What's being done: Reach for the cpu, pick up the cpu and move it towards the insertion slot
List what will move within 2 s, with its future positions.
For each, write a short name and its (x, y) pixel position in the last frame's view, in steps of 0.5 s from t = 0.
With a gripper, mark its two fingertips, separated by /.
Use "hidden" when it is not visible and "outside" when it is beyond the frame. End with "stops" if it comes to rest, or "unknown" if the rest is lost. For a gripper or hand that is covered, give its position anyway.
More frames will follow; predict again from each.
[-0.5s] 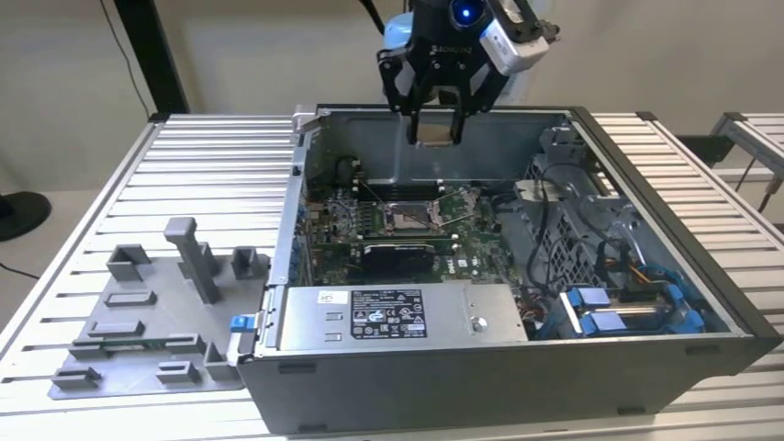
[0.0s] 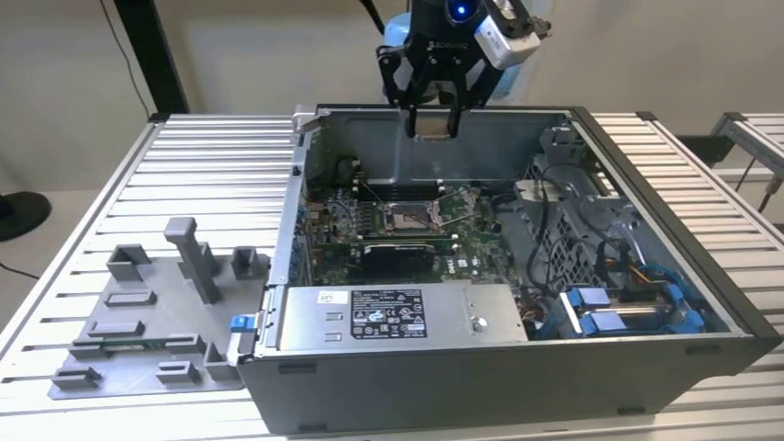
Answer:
gripper: (432, 139)/(432, 139) (429, 132)/(429, 132) (427, 127)/(427, 127) stops

